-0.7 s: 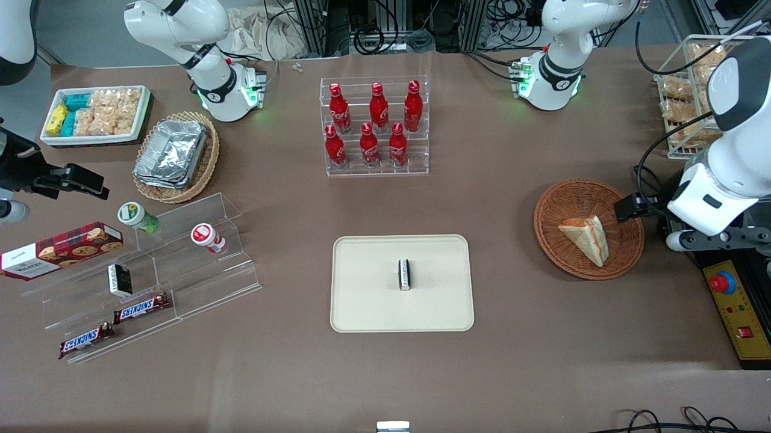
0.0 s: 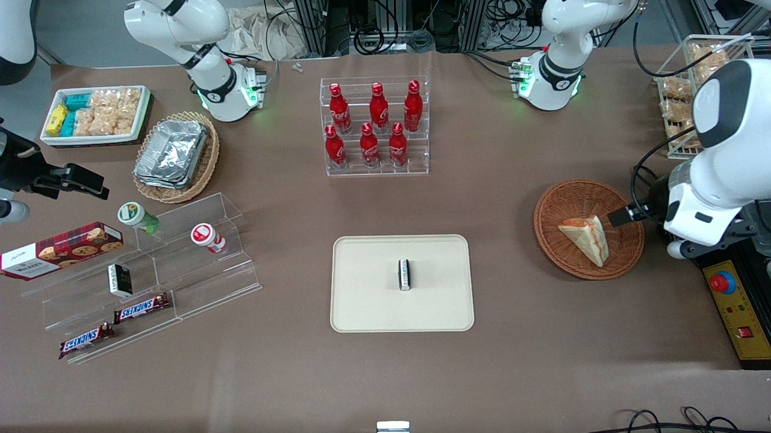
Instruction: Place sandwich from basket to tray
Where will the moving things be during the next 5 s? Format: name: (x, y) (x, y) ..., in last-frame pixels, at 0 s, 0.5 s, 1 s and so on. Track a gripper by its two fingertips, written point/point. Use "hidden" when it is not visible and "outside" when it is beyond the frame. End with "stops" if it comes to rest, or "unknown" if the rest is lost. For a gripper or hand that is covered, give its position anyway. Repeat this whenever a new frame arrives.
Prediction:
triangular sandwich: (587, 238) (587, 238) (587, 238) (587, 238) (587, 238) (587, 238) (587, 238) (592, 238) (621, 223) (579, 219) (494, 248)
gripper: (612, 223)/(652, 207) (606, 236)/(633, 212) (591, 238)/(615, 216) (591, 239)/(614, 218) (587, 238)/(608, 217) (586, 238)/(606, 218) (580, 241)/(599, 221) (584, 237)/(591, 230) (617, 219)/(624, 213) (580, 207)/(589, 205) (483, 236)/(492, 235)

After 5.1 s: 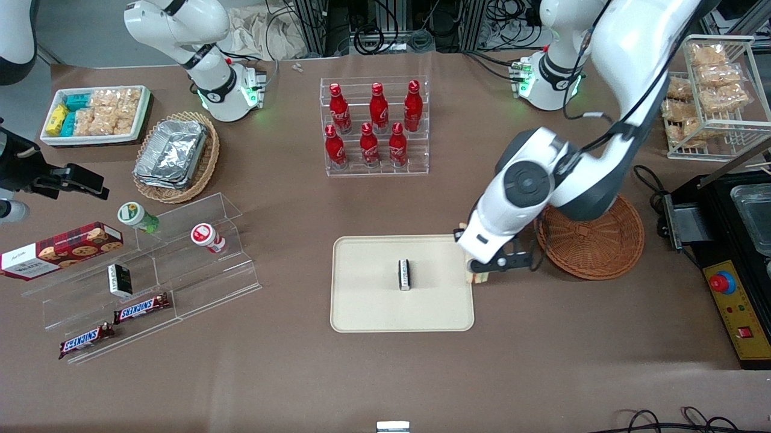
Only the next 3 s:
triangular sandwich: (477, 255) (463, 276) (455, 285) stops
gripper: (472, 243)/(480, 242) (460, 271)/(467, 270) (449, 275)/(457, 274) (441, 286)/(473, 283) (473, 275)/(512, 267) (556, 247)/(600, 239) (608, 237)/(656, 232)

